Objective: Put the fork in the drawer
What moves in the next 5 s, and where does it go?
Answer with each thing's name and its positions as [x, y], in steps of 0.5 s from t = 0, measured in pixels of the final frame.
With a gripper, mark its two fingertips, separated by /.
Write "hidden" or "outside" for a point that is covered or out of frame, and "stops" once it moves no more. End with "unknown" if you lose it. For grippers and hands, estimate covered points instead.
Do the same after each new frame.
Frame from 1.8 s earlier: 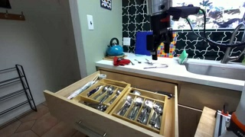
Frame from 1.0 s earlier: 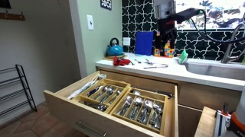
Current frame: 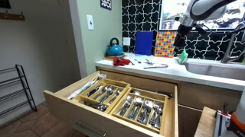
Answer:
silver fork: [156, 64] [156, 64] [156, 64] [156, 64] [156, 64] [156, 64] [156, 64] [156, 64] [156, 64] [156, 60] [152, 53]
gripper: [174, 46]/[175, 51] [174, 46]/[175, 51] [173, 45]/[174, 50] [166, 49]/[167, 53] [161, 53]/[162, 57] [157, 57]/[159, 61] [156, 60]/[157, 63] [154, 62]/[156, 64] [155, 65]/[155, 65] [156, 62]/[156, 62] [153, 53]/[153, 53]

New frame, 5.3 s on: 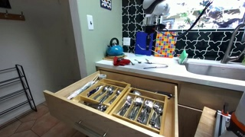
silver fork: [148, 49] [142, 50] [142, 49] [141, 47] [141, 47] [141, 48] [138, 59] [138, 73] [140, 87] [142, 91] [140, 94]
gripper: [148, 50]/[148, 51] [141, 51]/[141, 51] [141, 49]/[140, 49] [140, 47]/[140, 47] [141, 47]/[140, 47] [141, 48]/[140, 48] [138, 58]/[137, 58] [139, 73]/[138, 74] [142, 86]/[141, 86] [143, 90]/[142, 90] [141, 93]/[140, 93]

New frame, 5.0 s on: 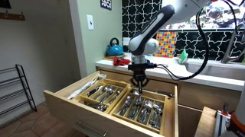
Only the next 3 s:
silver fork: [140, 94] [138, 99] [137, 103] [136, 105] [136, 107] stops
gripper: [141, 93]/[140, 93] [139, 98]/[138, 98] [138, 101]/[137, 101] [137, 104]/[136, 104] [138, 104]/[135, 104] [142, 97]/[136, 98] [157, 78]/[147, 83]

